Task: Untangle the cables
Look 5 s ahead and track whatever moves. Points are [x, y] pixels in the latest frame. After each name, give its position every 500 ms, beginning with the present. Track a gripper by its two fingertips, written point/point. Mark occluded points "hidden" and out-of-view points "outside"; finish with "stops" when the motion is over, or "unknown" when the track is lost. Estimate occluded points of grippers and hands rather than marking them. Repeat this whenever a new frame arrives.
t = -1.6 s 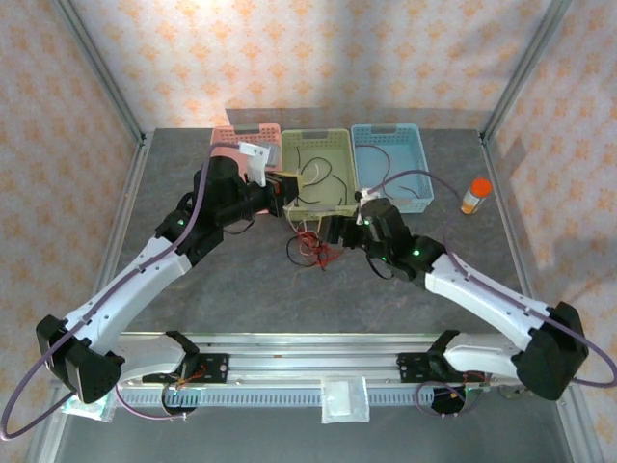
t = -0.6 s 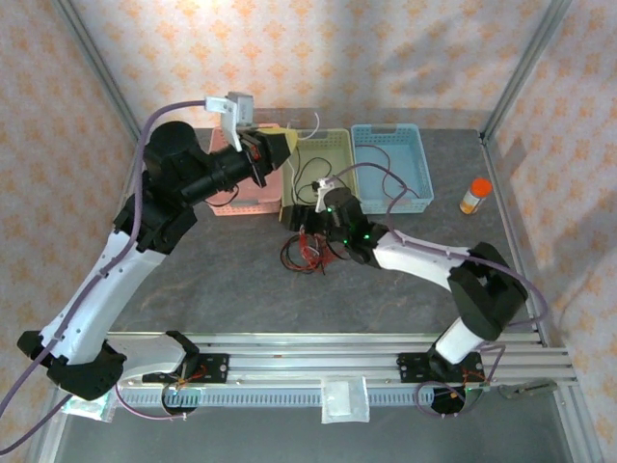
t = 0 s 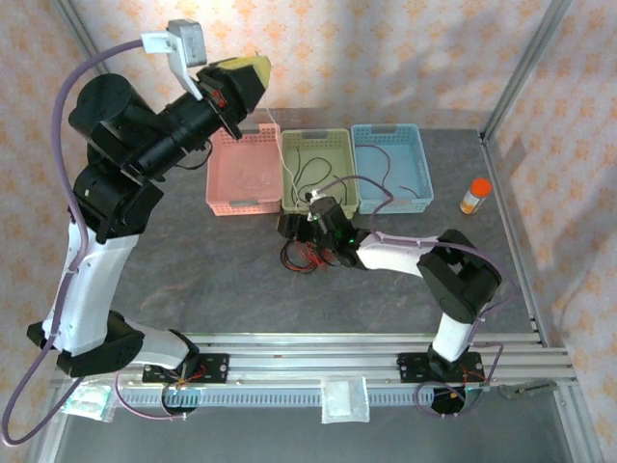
white cable: [282, 156] [267, 145] [256, 141] [260, 143] [249, 119] [241, 117] [239, 123] [247, 129] [254, 157] [254, 164] [254, 171]
red cable: [310, 256] [314, 263] [322, 270] [331, 273] [336, 272] [339, 270] stops
red cable: [308, 256] [312, 263] [321, 270] [330, 273] [335, 272] [337, 270] stops
red cable: [307, 258] [311, 265] [321, 272] [330, 275] [335, 274] [337, 272] stops
black cable: [303, 256] [310, 263] [321, 270] [330, 272] [333, 271] stops
robot's left gripper: [264, 60]/[264, 60] [203, 12]/[203, 12] outside outside [204, 0]/[205, 0] [208, 4]/[208, 4] [216, 10]/[216, 10] [236, 40]/[237, 40] [251, 110]/[251, 110] [251, 161]/[255, 160] [232, 152]/[259, 149]
robot's right gripper: [281, 222]/[297, 223] [296, 245]/[312, 247] [313, 259]/[330, 261] [317, 260]/[341, 263] [305, 238]/[332, 235] [305, 220]/[331, 217] [306, 214]/[332, 210] [311, 211]/[338, 209] [324, 207]/[351, 208] [337, 210]/[365, 215] [345, 221]/[372, 228]

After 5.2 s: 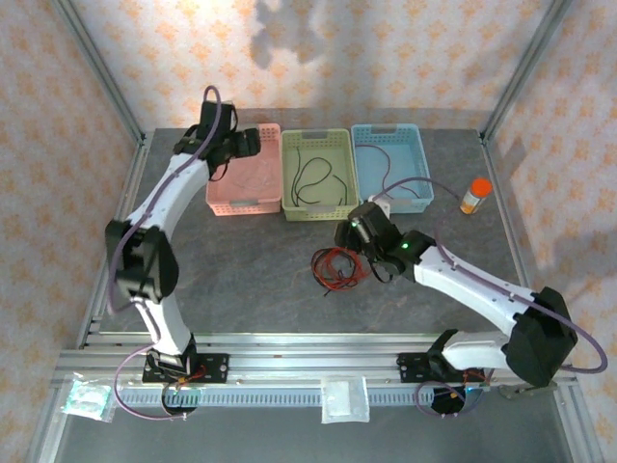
red cable: [340, 268] [338, 268] [336, 268] [316, 267] stops
red cable: [338, 268] [336, 268] [334, 268] [313, 267] [308, 266] stops
red cable: [338, 270] [336, 270] [334, 270] [314, 269] [308, 269] stops
black cable: [334, 268] [332, 268] [331, 268] [312, 267] stops
robot's left gripper: [221, 144]/[251, 140] [266, 217]/[294, 219] [275, 231]/[302, 233] [272, 239]/[298, 239] [274, 249]/[287, 248] [280, 268]/[289, 267] [285, 274]/[292, 272] [286, 273]/[288, 272] [289, 250]/[289, 250] [292, 236]/[292, 236] [284, 252]/[287, 252]
robot's right gripper: [343, 231]/[367, 236] [354, 257]/[373, 260] [352, 270]/[365, 271] [316, 264]/[329, 265] [325, 243]/[336, 243] [322, 254]/[331, 254] [321, 259]/[329, 259] [322, 259]/[329, 259] [323, 251]/[339, 251] [326, 227]/[341, 228] [336, 256]/[348, 257]

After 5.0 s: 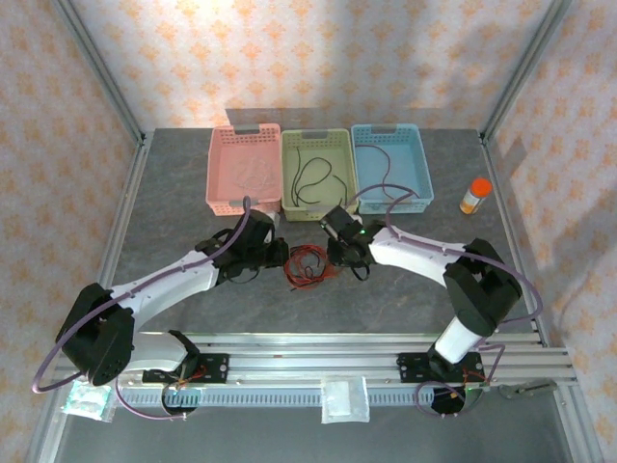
red cable: [311, 267] [311, 267] [311, 267] [311, 267] [311, 267] [314, 261] [321, 250] [324, 245] [325, 243] [327, 233] [326, 224]
red cable: [308, 266] [308, 266] [308, 266] [308, 266] [308, 266] [308, 263] [313, 260] [316, 259] [316, 258] [315, 259] [313, 255]
robot's left gripper: [284, 252]/[287, 252] [290, 251]/[293, 250] [291, 247]/[294, 247] [291, 247]/[294, 247] [293, 246]/[297, 246] [302, 235]/[309, 236] [322, 225]/[330, 228] [332, 217]/[341, 222] [341, 214]/[342, 214] [336, 199]/[336, 199] [332, 184]/[332, 184]
robot's right gripper: [336, 256]/[347, 256] [340, 256]/[353, 259] [340, 259]/[352, 262] [340, 261]/[350, 263] [343, 261]/[343, 261] [342, 235]/[342, 235] [345, 200]/[345, 200] [338, 191]/[338, 191] [334, 193]/[334, 193] [366, 166]/[393, 179] [349, 221]/[371, 215]

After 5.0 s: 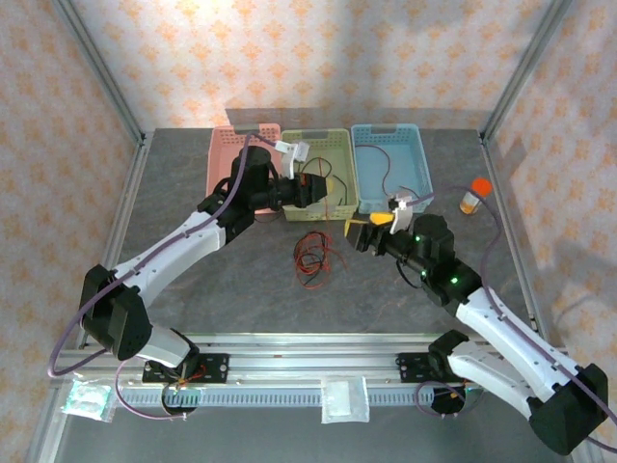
red cable: [326, 224] [326, 224] [330, 221] [338, 210] [342, 190] [345, 169] [380, 150] [388, 154] [390, 164] [391, 172] [391, 171]
red cable: [313, 265] [315, 265] [318, 267] [322, 268] stops
robot's left gripper: [332, 184]/[332, 184] [333, 184]/[333, 184] [332, 183]/[332, 183] [298, 207]/[314, 208] [303, 240]/[320, 241] [314, 250]/[331, 252] [310, 257]/[329, 260] [302, 229]/[321, 232] [290, 231]/[309, 232] [288, 233]/[307, 234] [288, 242]/[307, 244]
robot's right gripper: [348, 222]/[371, 216] [321, 224]/[333, 217] [324, 217]/[324, 217] [335, 206]/[335, 206] [332, 196]/[332, 196] [334, 176]/[334, 176] [369, 146]/[369, 146] [398, 139]/[398, 139] [397, 141]/[397, 141] [379, 156]/[391, 158] [367, 167]/[380, 168]

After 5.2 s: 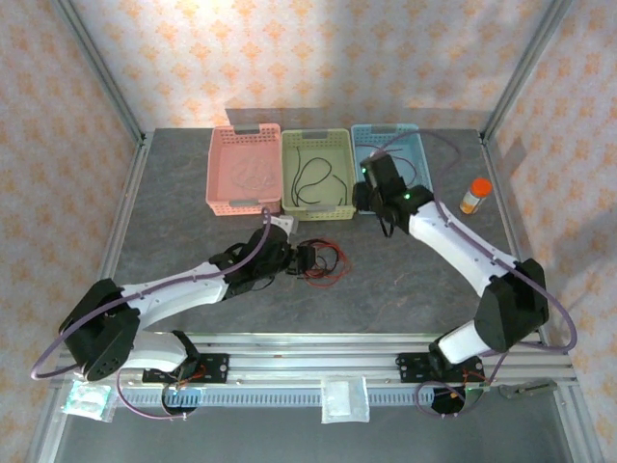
red cable: [324, 260] [324, 260] [324, 260] [323, 260] [322, 260] [322, 260] [323, 255] [325, 250] [332, 240] [351, 228] [358, 225]
red cable: [326, 265] [326, 265] [326, 265] [324, 265] [323, 265] [323, 265] [323, 261] [323, 258] [325, 254] [334, 261] [342, 265]
robot's left gripper: [293, 249]/[312, 252] [316, 249]/[332, 251] [313, 251]/[328, 249] [312, 253]/[327, 251] [312, 253]/[327, 251] [312, 253]/[327, 251] [311, 253]/[326, 252] [306, 261]/[321, 260] [305, 263]/[319, 262] [304, 263]/[318, 263] [287, 257]/[302, 256]
robot's right gripper: [360, 192]/[373, 193] [365, 251]/[374, 254] [354, 259]/[361, 263] [351, 261]/[358, 265] [347, 264]/[354, 267] [348, 265]/[354, 267] [351, 265]/[351, 265] [350, 231]/[350, 231] [368, 195]/[368, 195] [408, 167]/[408, 167] [422, 159]/[422, 159]

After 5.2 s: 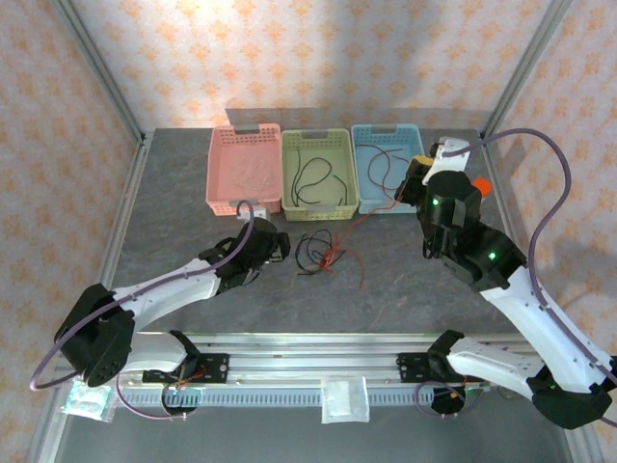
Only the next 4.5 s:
red cable: [358, 225] [349, 213] [346, 205] [344, 200] [342, 193] [339, 186] [342, 181] [347, 176] [362, 176] [381, 175]
robot's left gripper: [266, 241]/[284, 239] [302, 201]/[322, 207] [327, 216]/[343, 225] [343, 218]/[344, 218] [331, 195]/[331, 195] [331, 185]/[332, 185] [332, 174]/[332, 174] [332, 173]/[332, 173] [321, 169]/[336, 169] [273, 166]/[292, 164]
robot's right gripper: [419, 159]/[419, 159] [389, 150]/[389, 150] [374, 137]/[374, 137] [376, 136]/[376, 136] [404, 151]/[432, 161] [351, 199]/[372, 195] [326, 207]/[334, 204] [332, 200]/[332, 200] [344, 194]/[344, 194] [383, 152]/[383, 152]

